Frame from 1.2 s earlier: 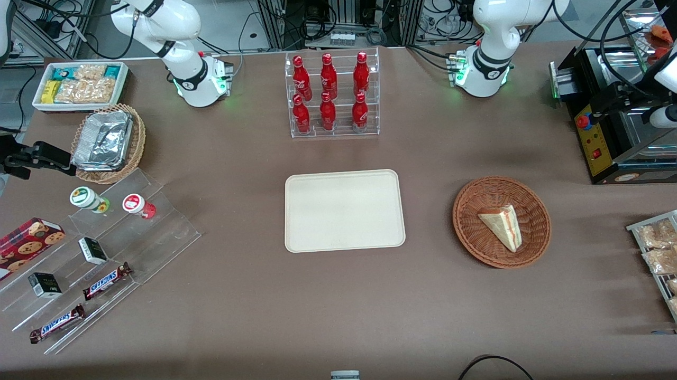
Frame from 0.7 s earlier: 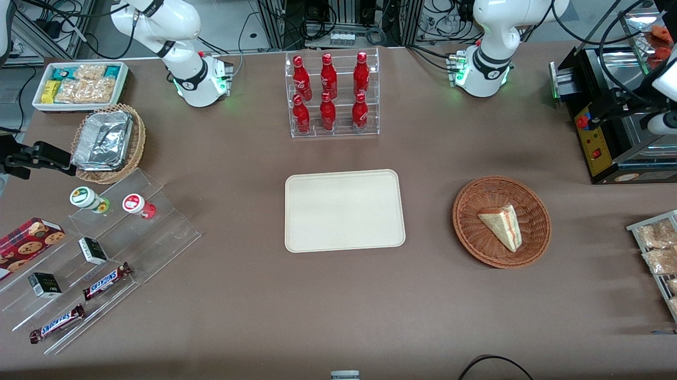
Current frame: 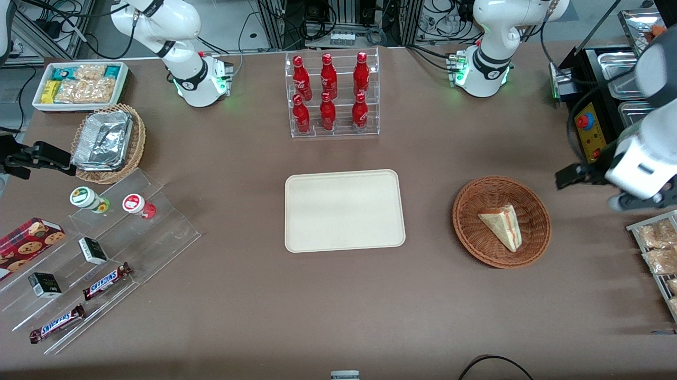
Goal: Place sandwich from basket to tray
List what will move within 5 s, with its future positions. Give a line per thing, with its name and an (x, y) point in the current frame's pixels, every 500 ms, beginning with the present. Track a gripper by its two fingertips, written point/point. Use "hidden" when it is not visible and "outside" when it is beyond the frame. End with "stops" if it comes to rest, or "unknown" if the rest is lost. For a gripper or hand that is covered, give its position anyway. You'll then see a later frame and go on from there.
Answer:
triangular sandwich: (504, 226) (504, 226) (504, 226) (504, 226) (504, 226) (504, 226) (483, 222) (457, 217) (421, 212) (377, 208) (351, 202)
gripper: (559, 186)/(600, 181) (520, 211)/(550, 199) (502, 211)/(527, 197) (497, 216)/(520, 201) (493, 220)/(514, 206) (499, 220)/(508, 214) (512, 210)/(517, 207) (483, 205)/(488, 203) (422, 193)/(428, 193) (376, 185)/(381, 185) (350, 186)/(354, 186)

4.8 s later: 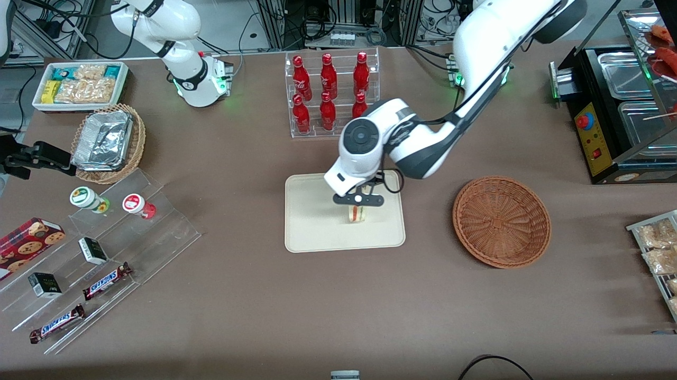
gripper: (358, 186)/(363, 186) (344, 184)/(348, 184) (344, 185)/(348, 185) (336, 188)/(356, 188) (339, 193)/(370, 189) (398, 188)/(434, 175) (468, 174)/(507, 161) (517, 152)/(562, 144) (571, 122)/(619, 119) (568, 116)/(615, 115) (575, 128)/(622, 127)

